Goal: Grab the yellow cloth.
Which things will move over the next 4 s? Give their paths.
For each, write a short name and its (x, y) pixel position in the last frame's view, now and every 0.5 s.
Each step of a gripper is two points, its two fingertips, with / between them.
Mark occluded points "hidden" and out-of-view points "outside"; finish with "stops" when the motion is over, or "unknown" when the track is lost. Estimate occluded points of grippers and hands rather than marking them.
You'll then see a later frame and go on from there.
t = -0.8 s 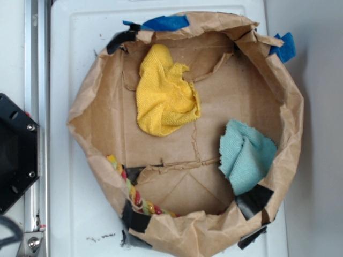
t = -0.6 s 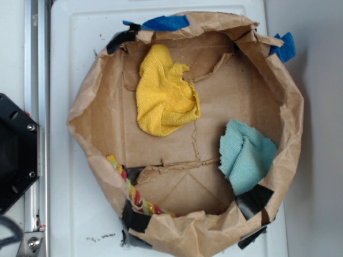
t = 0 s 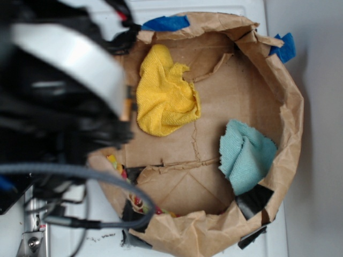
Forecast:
yellow cloth: (165, 93) (165, 93) (165, 93) (165, 93) (164, 96) (163, 98) (163, 87) (162, 81) (162, 77)
robot's right gripper: (88, 107)/(74, 183) (176, 80)/(153, 136) (185, 78)/(160, 122) (181, 84)/(159, 123) (181, 96)/(162, 131) (173, 107)/(161, 127) (166, 95)/(160, 109) (164, 76)/(162, 92) (176, 88)/(179, 105)

